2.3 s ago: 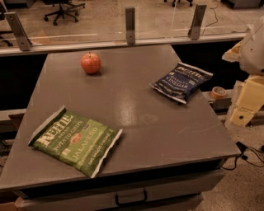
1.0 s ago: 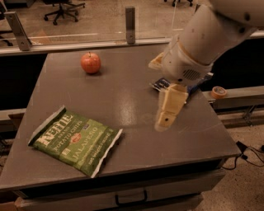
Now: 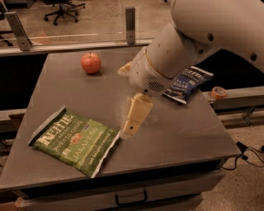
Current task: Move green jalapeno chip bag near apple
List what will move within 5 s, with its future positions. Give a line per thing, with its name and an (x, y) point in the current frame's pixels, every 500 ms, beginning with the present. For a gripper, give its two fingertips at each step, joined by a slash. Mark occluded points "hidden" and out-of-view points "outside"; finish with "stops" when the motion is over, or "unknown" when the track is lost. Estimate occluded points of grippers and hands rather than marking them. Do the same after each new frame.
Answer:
green jalapeno chip bag: (75, 141) (75, 141) (75, 141) (75, 140) (74, 139) (74, 133) (74, 130) (73, 129) (73, 129) (72, 123) (73, 116)
robot gripper: (125, 137)/(118, 72) (99, 150)/(96, 85) (76, 162)/(75, 96) (69, 165)/(72, 103) (67, 164)/(75, 111) (65, 152)/(75, 115) (67, 140)/(75, 118) (70, 131)/(74, 120) (70, 131)/(74, 120) (70, 125)/(74, 113) (69, 119)/(74, 106)

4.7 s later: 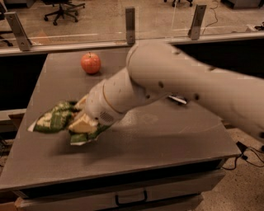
green jalapeno chip bag: (72, 121) (73, 114) (75, 107) (90, 70) (100, 53) (108, 51) (118, 52) (126, 58) (128, 66) (127, 72) (126, 72)
robot gripper: (70, 123)/(74, 111) (69, 116)/(74, 103) (69, 110)/(73, 96) (88, 71)/(92, 58) (98, 53)/(102, 40) (104, 52)/(109, 40) (113, 53)/(118, 42) (121, 59)/(125, 49) (123, 67)/(126, 52) (124, 71)/(128, 47) (129, 63)/(137, 27)

